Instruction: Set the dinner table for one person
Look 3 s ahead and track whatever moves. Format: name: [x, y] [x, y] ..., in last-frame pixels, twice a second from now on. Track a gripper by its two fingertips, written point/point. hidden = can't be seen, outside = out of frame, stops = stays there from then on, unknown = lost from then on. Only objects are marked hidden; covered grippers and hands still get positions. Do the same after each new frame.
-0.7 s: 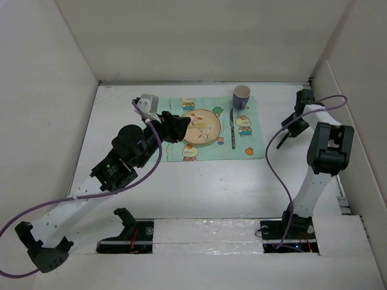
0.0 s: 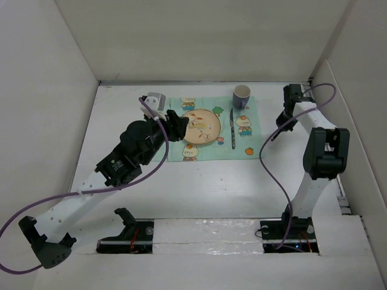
black-handled fork: [285, 124] [196, 98] [170, 121] [166, 128] [164, 132] stops
robot's left gripper: [177, 115]/[187, 117] [166, 92]/[181, 91] [160, 101]/[176, 99] [158, 107]/[175, 105] [160, 111]/[176, 110] [157, 107]/[175, 106] [168, 64]/[199, 61]
robot's right gripper: [282, 130]/[282, 130] [199, 106]/[199, 106] [169, 126]/[169, 126] [165, 133]/[165, 133] [166, 136]/[166, 136] [158, 135]/[165, 136] [197, 90]/[211, 94]

